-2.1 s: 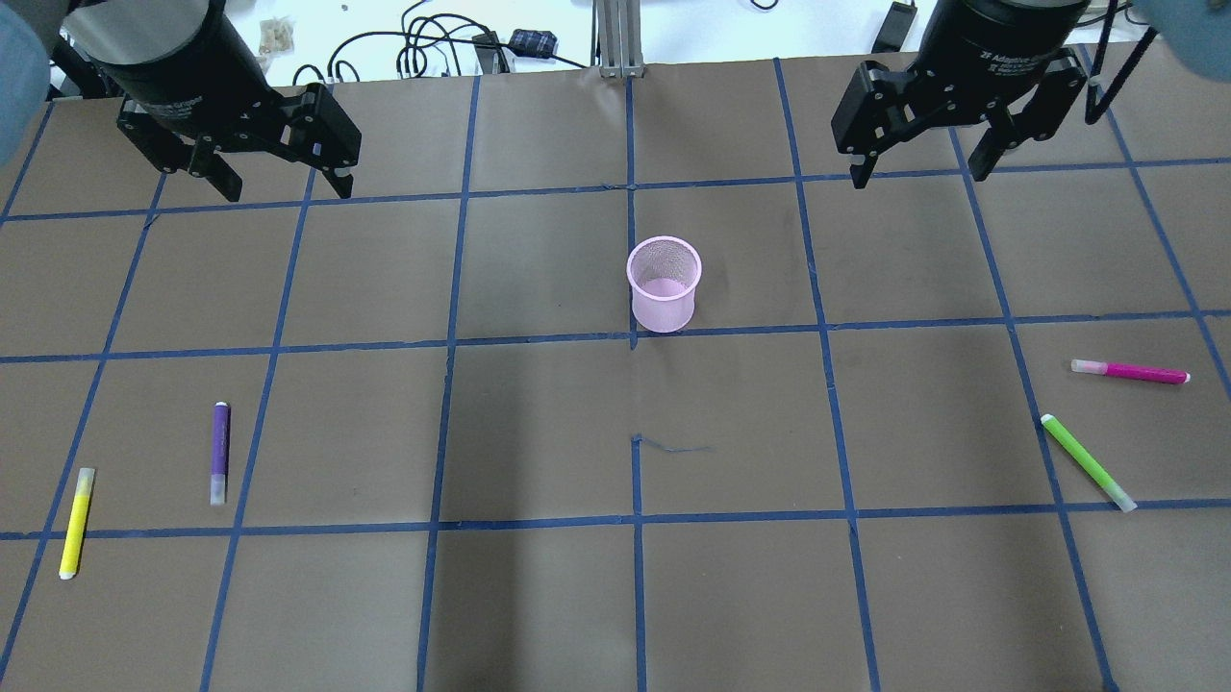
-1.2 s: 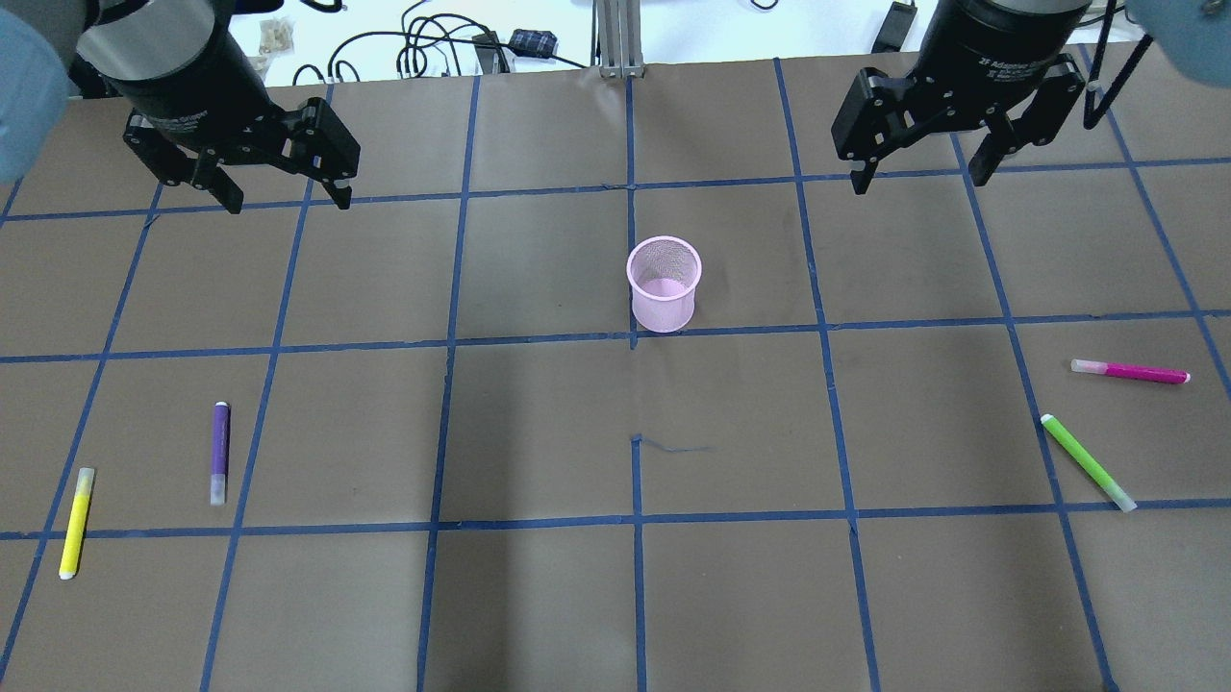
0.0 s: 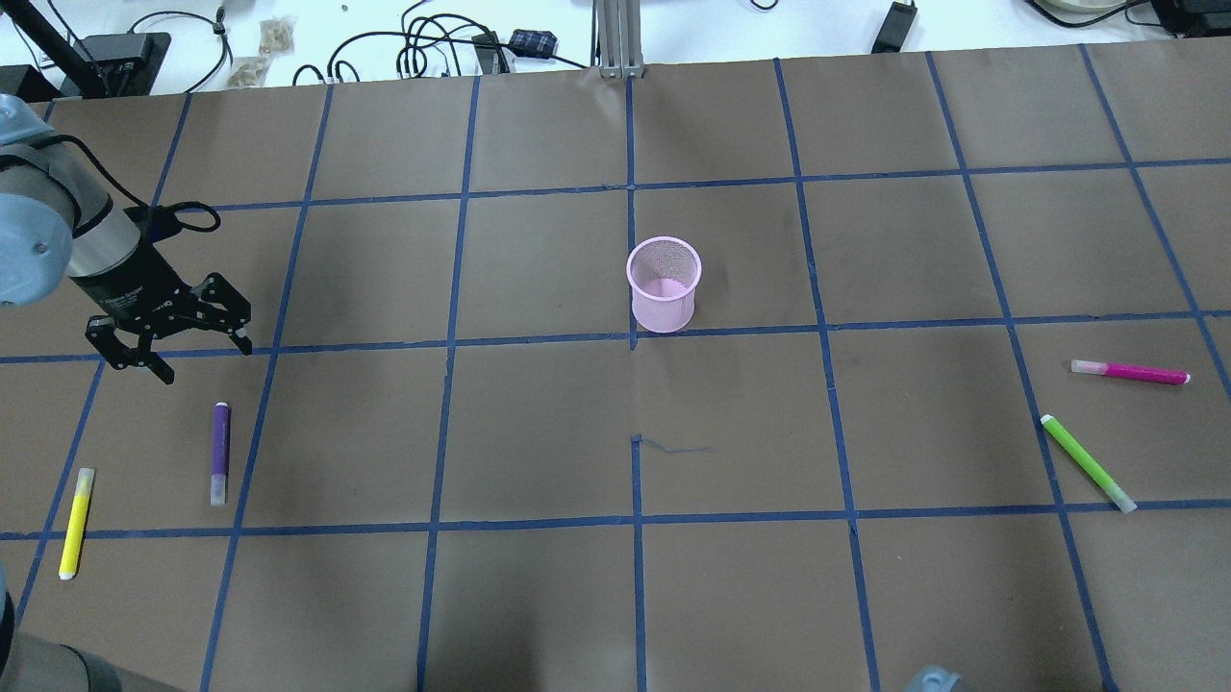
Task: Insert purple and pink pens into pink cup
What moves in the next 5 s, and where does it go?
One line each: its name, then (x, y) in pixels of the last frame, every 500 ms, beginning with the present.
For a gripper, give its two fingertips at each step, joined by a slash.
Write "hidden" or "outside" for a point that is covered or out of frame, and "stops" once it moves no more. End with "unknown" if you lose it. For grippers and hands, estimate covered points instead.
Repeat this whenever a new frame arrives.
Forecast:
purple pen: (219, 454) (219, 454) (219, 454) (219, 454) (219, 454) (220, 453) (223, 452) (221, 448) (225, 434) (219, 425) (213, 416)
pink pen: (1131, 371) (1131, 371) (1131, 371) (1131, 371) (1131, 371) (1131, 371) (1131, 371) (1131, 371) (1131, 371) (1134, 370) (1145, 348)
robot's left gripper: (176, 376)/(248, 349) (174, 403)/(245, 378) (173, 425)/(243, 400) (185, 432)/(248, 413) (194, 431)/(245, 415) (206, 430)/(238, 420) (218, 427)/(230, 424) (215, 423)/(227, 420) (220, 409)/(232, 405) (212, 400)/(224, 396) (205, 390)/(217, 386)
robot's right gripper: outside outside outside outside outside/(1209, 320) (1214, 391)/(1193, 330) (1204, 391)/(1184, 336) (1191, 382)/(1179, 349) (1186, 378)/(1178, 356) (1184, 375)/(1178, 360) (1204, 353)/(1200, 340)

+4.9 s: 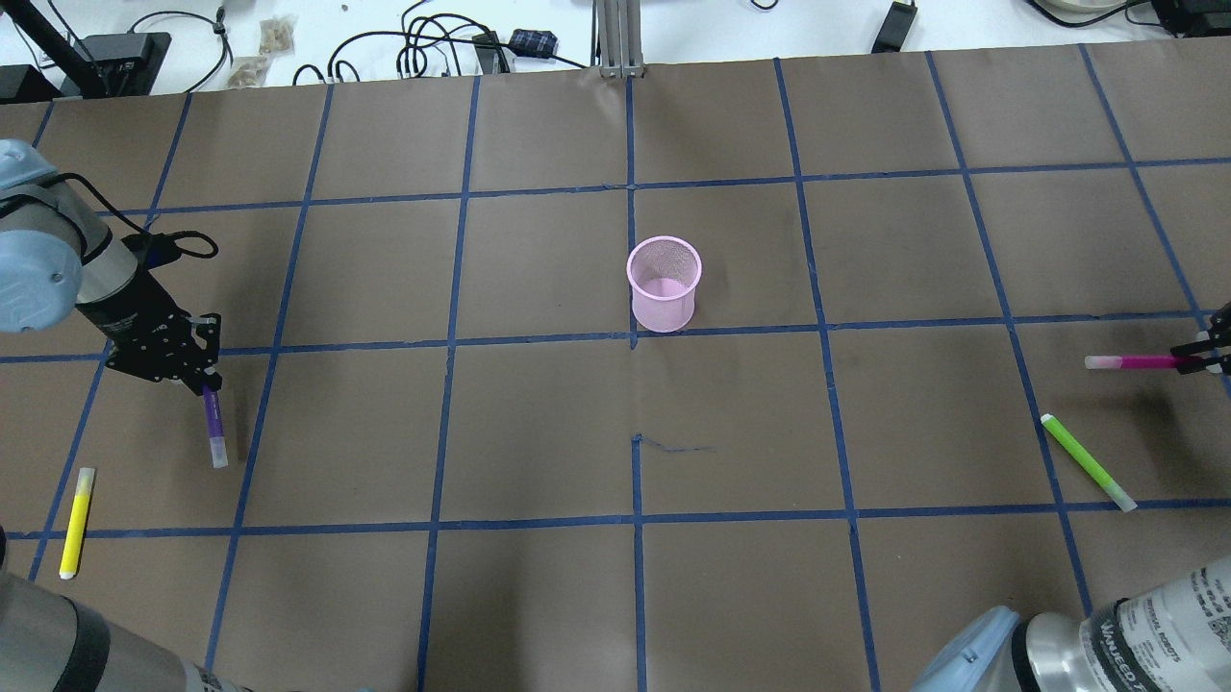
purple pen: (213, 417) (212, 411) (210, 400) (196, 377) (217, 335) (239, 308) (261, 289) (284, 271) (359, 244) (474, 217) (594, 209)
pink pen: (1144, 361) (1120, 277) (977, 206) (880, 187) (752, 220) (695, 244) (680, 262) (665, 280) stops
robot's left gripper: (206, 391)/(218, 387) (204, 388)/(216, 384) (201, 373)/(214, 369) (182, 330)/(195, 326) (200, 299)/(212, 294) (231, 272)/(243, 268) (238, 266)/(250, 262) (245, 251)/(257, 248) (354, 199)/(366, 195) (496, 169)/(510, 166) (586, 168)/(600, 166)
robot's right gripper: (1198, 360)/(1193, 347) (1197, 272)/(1192, 258) (1024, 203)/(1021, 190) (843, 194)/(845, 181) (744, 227)/(746, 214) (727, 244)/(731, 231) (721, 262)/(729, 234) (716, 249)/(727, 211) (855, 150)/(881, 109) (942, 159)/(998, 137) (844, 177)/(913, 171)

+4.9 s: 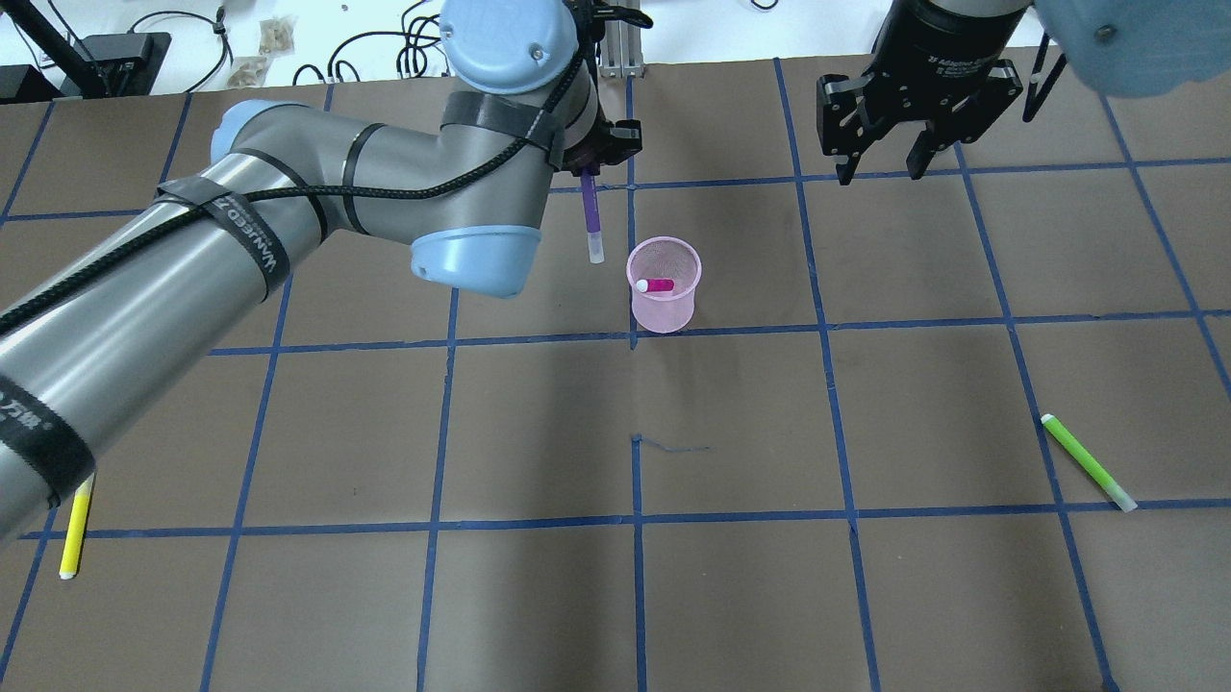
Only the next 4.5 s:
purple pen: (591, 210) (612, 208) (628, 208) (637, 215) (639, 225) (641, 235) (673, 272) stops
robot's left gripper: (578, 167)/(592, 166) (603, 166)/(617, 165) (617, 161)/(630, 160) (633, 174)/(647, 174) (634, 189)/(647, 189) (634, 196)/(647, 196) (623, 204)/(655, 203) (591, 192)/(661, 190) (452, 187)/(527, 181) (303, 204)/(393, 194)
robot's right gripper: (847, 177)/(914, 170) (840, 161)/(935, 152) stops

